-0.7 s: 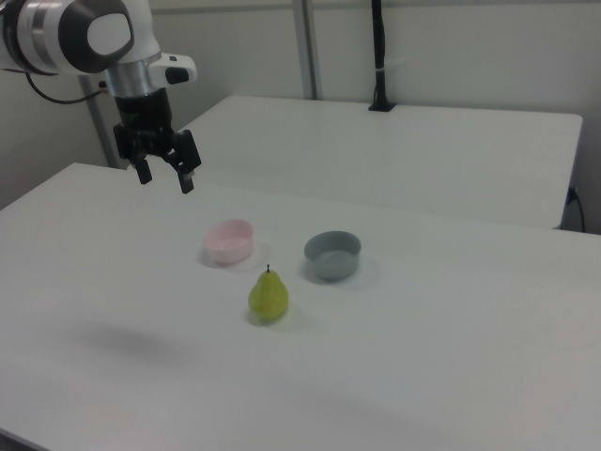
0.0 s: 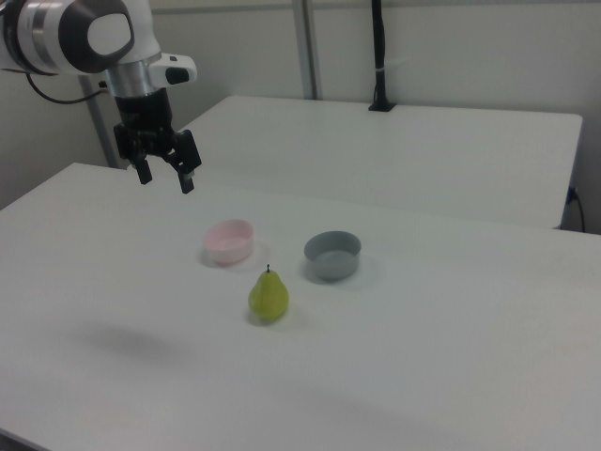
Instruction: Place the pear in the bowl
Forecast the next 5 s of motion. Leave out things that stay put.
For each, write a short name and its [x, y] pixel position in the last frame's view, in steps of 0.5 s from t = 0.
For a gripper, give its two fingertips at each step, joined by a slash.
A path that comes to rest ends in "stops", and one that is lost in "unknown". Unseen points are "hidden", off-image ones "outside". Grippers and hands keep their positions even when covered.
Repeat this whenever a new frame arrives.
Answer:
gripper: [188, 191]/[150, 183] [188, 191]/[150, 183] [197, 192]/[157, 185] [244, 202]/[200, 196] [280, 236]/[235, 231] [291, 274]/[247, 268] [290, 288]/[248, 282] [284, 290]/[247, 286] [282, 289]/[255, 286] [281, 288]/[255, 286] [280, 283]/[258, 281]

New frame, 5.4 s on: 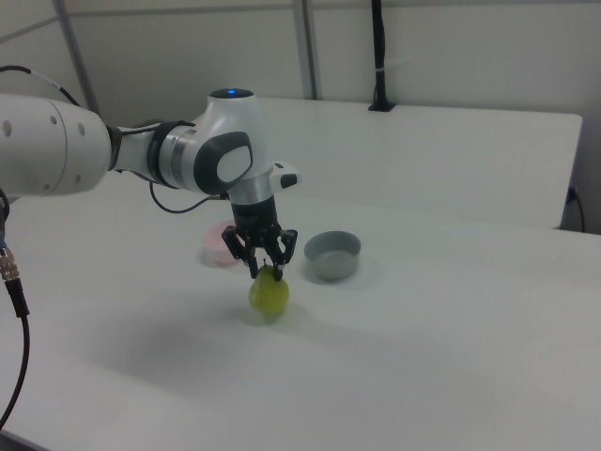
green pear: [269, 291] [255, 267] [241, 243] [228, 220] [230, 218] [227, 221] [226, 226] [230, 234] stops
gripper: [279, 279]/[258, 277] [283, 265]/[262, 264] [270, 222]/[250, 220] [235, 210]/[216, 208] [236, 208]/[218, 206] [233, 213]/[216, 212] [231, 219]/[214, 217] [238, 212]/[204, 209] [227, 198]/[190, 195] [209, 177]/[169, 174] [205, 176]/[164, 172]

